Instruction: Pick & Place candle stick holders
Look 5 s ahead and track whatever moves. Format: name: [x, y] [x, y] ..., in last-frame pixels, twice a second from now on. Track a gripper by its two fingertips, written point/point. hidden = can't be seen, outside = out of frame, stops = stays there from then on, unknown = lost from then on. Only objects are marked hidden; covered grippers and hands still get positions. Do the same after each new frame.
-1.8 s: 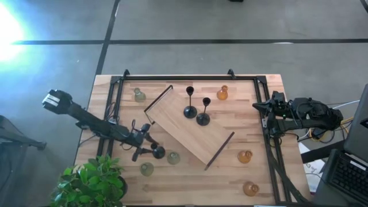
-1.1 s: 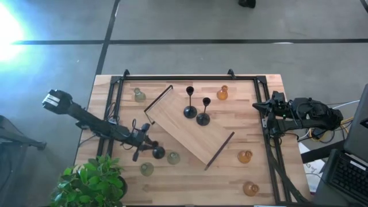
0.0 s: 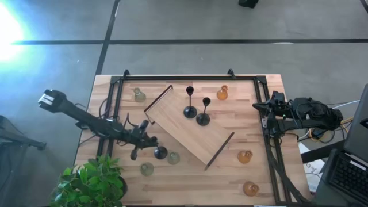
black candlestick holder: [159, 149] [161, 138] [174, 129] [183, 123] [188, 121] stops
robot's left gripper: [158, 144]/[157, 145] [158, 134]/[158, 135] [172, 122]/[172, 122] [188, 113]/[188, 114] stops

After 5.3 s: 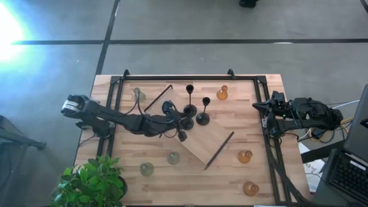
robot's left gripper: [190, 112]/[191, 114] [193, 114]/[193, 114] [192, 112]/[193, 112] [192, 112]/[192, 112] [193, 114]/[193, 115] [192, 113]/[194, 116] [192, 114]/[194, 118] [189, 112]/[191, 116] [180, 113]/[183, 118] [160, 113]/[162, 117] [137, 100]/[139, 105]

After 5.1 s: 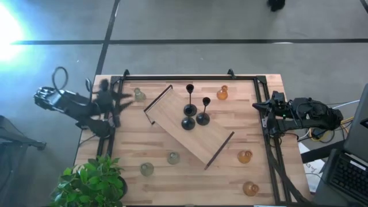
robot's left gripper: [131, 94]/[132, 99] [111, 78]/[114, 82] [114, 83]/[117, 86] [130, 82]/[134, 83] [130, 76]/[134, 76] [134, 80]/[138, 80] [125, 96]/[128, 97] [132, 97]/[135, 98] [132, 97]/[134, 97] [131, 100]/[133, 101] [134, 103]/[135, 103]

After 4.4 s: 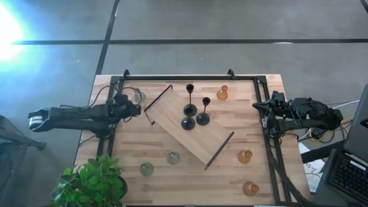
robot's left gripper: [130, 100]/[132, 100] [133, 103]/[135, 103] [135, 100]/[137, 100] [130, 96]/[136, 98] [131, 96]/[137, 97] [133, 93]/[139, 95] [136, 93]/[142, 95] [138, 91]/[144, 93] [139, 90]/[144, 91] stops

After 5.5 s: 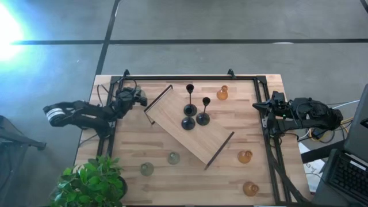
green glass candle holder: [139, 93] [139, 94] [138, 93] [137, 93] [136, 91] [136, 86] [149, 95] [158, 95] [166, 95] [173, 95] [174, 95]
robot's left gripper: [139, 89]/[142, 90] [137, 89]/[141, 90] [137, 89]/[140, 90] [137, 89]/[141, 90] [134, 86]/[137, 88] [132, 79]/[135, 83] [147, 87]/[147, 91] [160, 90]/[161, 94] [170, 87]/[171, 91] [174, 89]/[175, 93] [174, 89]/[176, 93]

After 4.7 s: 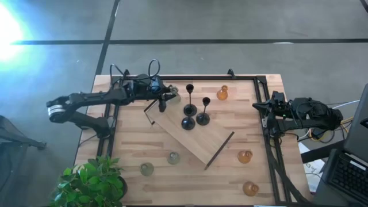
robot's left gripper: [174, 89]/[176, 93] [174, 89]/[175, 93] [172, 90]/[174, 94] [172, 91]/[173, 95] [171, 90]/[173, 96] [170, 89]/[172, 96] [169, 89]/[171, 96] [162, 89]/[165, 96] [153, 90]/[154, 97] [153, 116]/[151, 125] [156, 131]/[154, 140]

